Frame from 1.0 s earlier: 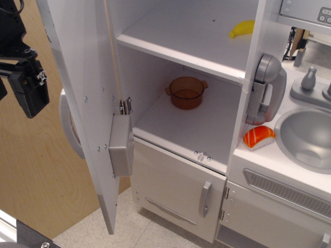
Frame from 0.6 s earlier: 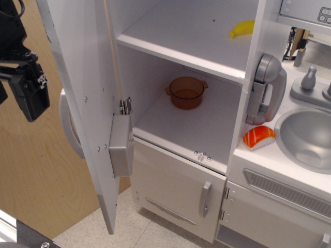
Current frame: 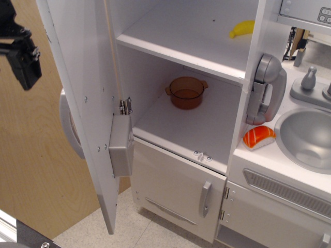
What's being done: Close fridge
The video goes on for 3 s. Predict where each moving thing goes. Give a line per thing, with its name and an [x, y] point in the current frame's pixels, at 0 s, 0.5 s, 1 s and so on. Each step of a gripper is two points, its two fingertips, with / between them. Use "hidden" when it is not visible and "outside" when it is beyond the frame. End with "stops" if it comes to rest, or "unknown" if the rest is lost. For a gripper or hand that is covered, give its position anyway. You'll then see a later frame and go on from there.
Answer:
white fridge door: [89, 98] [105, 98] [140, 97] [161, 94] [174, 88] [180, 85] [182, 83]
black robot gripper: [0, 79]/[27, 90] [27, 70]/[70, 77] [75, 66]/[114, 73] [101, 53]/[138, 58] [116, 49]/[152, 53] [121, 44]/[157, 48] [123, 41]/[159, 44]

